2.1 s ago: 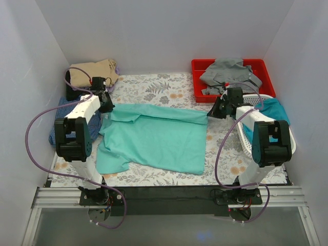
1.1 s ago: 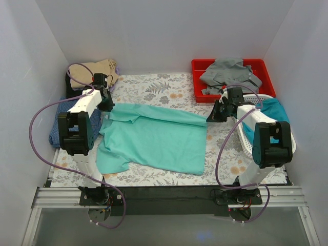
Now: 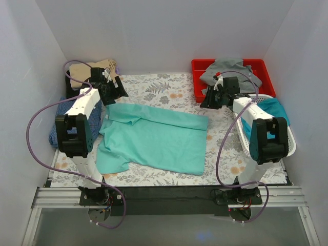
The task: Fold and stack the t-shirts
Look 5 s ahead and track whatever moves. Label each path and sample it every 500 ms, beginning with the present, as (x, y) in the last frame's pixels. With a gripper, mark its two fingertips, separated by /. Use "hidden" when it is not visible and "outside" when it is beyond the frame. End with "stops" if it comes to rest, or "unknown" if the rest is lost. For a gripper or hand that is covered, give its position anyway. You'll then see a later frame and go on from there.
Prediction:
robot's left gripper: (115, 102)/(128, 96) (120, 106)/(130, 100) (118, 109)/(129, 104) (120, 103)/(131, 97) (115, 100)/(128, 95) (116, 119)/(128, 111) (126, 121)/(134, 113) (128, 117)/(129, 116) (128, 111)/(129, 111) (126, 110)/(127, 109) (120, 116)/(129, 110)
robot's right gripper: (200, 106)/(203, 107) (188, 114)/(190, 115) (191, 120)/(194, 121) (193, 120)/(196, 120) (183, 112)/(187, 112) (179, 115)/(182, 114) (179, 117)/(182, 116) (179, 119)/(182, 119) (180, 121)/(183, 121) stops

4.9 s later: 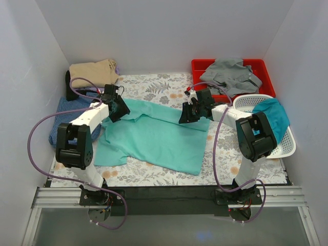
mint green t-shirt: (152, 135) (153, 135) (153, 135) (156, 131) (158, 129) stops
robot's left gripper: (120, 119)/(128, 113) (124, 100)/(132, 94) (128, 112)/(136, 106) (129, 106)/(137, 101) (126, 100)/(135, 95) (114, 133)/(125, 125) (106, 154)/(115, 142) (107, 170)/(114, 157) (109, 169)/(114, 160) (114, 154)/(115, 153) (117, 155)/(118, 154)
robot's right gripper: (179, 122)/(182, 122) (178, 120)/(181, 119) (184, 121)/(187, 121) (196, 110)/(199, 109) (196, 111)/(200, 111) (203, 143)/(207, 143) (204, 154)/(208, 155) (204, 155)/(208, 156) (205, 156)/(209, 156) (203, 156)/(207, 158) (202, 162)/(206, 163)

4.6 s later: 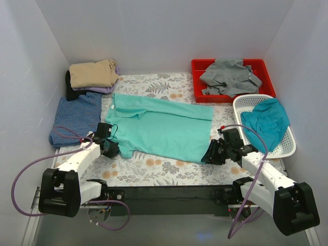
mint green t-shirt: (158, 129) (159, 129) (159, 129) (159, 128) (159, 128) (159, 126) (159, 125) (159, 124) stops
robot's left gripper: (117, 153)/(117, 152) (116, 150)/(117, 149) (114, 146)/(115, 145) (114, 147)/(114, 146) (113, 147)/(114, 146) (113, 147)/(114, 146) (110, 143)/(111, 142) (112, 137)/(113, 136) (119, 121)/(120, 121) (124, 116)/(125, 115) (128, 116)/(129, 115)
robot's right gripper: (202, 160)/(206, 161) (203, 164)/(203, 164) (201, 154)/(208, 157) (204, 163)/(211, 165) (203, 162)/(203, 162) (202, 151)/(202, 151) (204, 153)/(204, 153) (206, 147)/(206, 147) (207, 145)/(207, 145) (207, 143)/(207, 143) (208, 141)/(208, 141)

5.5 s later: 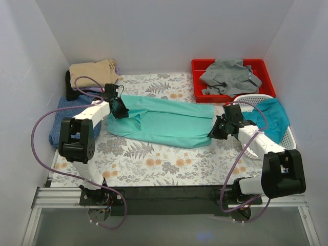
robot's left gripper: (127, 116)/(128, 115) (127, 116)/(127, 115) (125, 116)/(126, 115) (123, 114)/(125, 113) (123, 114)/(125, 113) (124, 115)/(126, 114) (123, 115)/(125, 114) (123, 118)/(125, 117) (127, 117)/(128, 117) (126, 118)/(127, 117) (122, 121)/(127, 118)
robot's right gripper: (208, 136)/(208, 136) (202, 126)/(207, 130) (205, 124)/(212, 127) (202, 136)/(208, 138) (202, 135)/(204, 136) (204, 130)/(204, 130) (205, 127)/(210, 128) (206, 127)/(212, 128) (201, 127)/(205, 127) (206, 129)/(206, 129) (208, 130)/(208, 130)

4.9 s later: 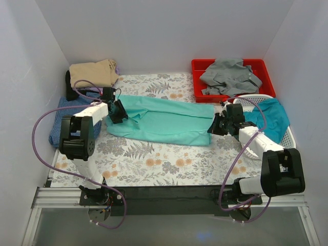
robot's left gripper: (122, 121)/(127, 118) (116, 115)/(122, 112) (115, 114)/(121, 112) (119, 117)/(120, 116) (118, 114)/(119, 114) (117, 105)/(119, 105) (105, 107)/(118, 102) (116, 114)/(128, 106) (108, 125)/(120, 117) (106, 131)/(117, 123) (110, 126)/(116, 122)
robot's right gripper: (208, 131)/(208, 131) (207, 133)/(207, 133) (207, 133)/(207, 133) (207, 134)/(207, 134) (213, 136)/(213, 136) (215, 140)/(215, 140) (213, 133)/(217, 133) (204, 116)/(208, 116) (193, 115)/(197, 116) (188, 118)/(192, 118) (188, 120)/(191, 120)

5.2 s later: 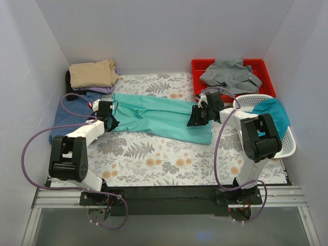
mint green t-shirt: (160, 117) (161, 117) (161, 118) (161, 119) (161, 122) (159, 129) (156, 137) (157, 143) (157, 145) (158, 144) (158, 139)
robot's left gripper: (113, 126)/(114, 125) (110, 117)/(112, 117) (103, 122)/(114, 118) (117, 102)/(128, 97) (133, 113)/(141, 107) (133, 106)/(141, 100) (143, 95)/(151, 91) (171, 104)/(179, 102) (143, 76)/(154, 74) (153, 109)/(161, 105) (152, 103)/(160, 99)
robot's right gripper: (187, 125)/(190, 125) (189, 130)/(191, 130) (190, 130)/(192, 130) (189, 113)/(192, 112) (190, 111)/(193, 110) (192, 122)/(195, 121) (173, 155)/(176, 154) (165, 166)/(168, 163) (173, 116)/(178, 114) (170, 106)/(175, 105) (169, 104)/(174, 103)

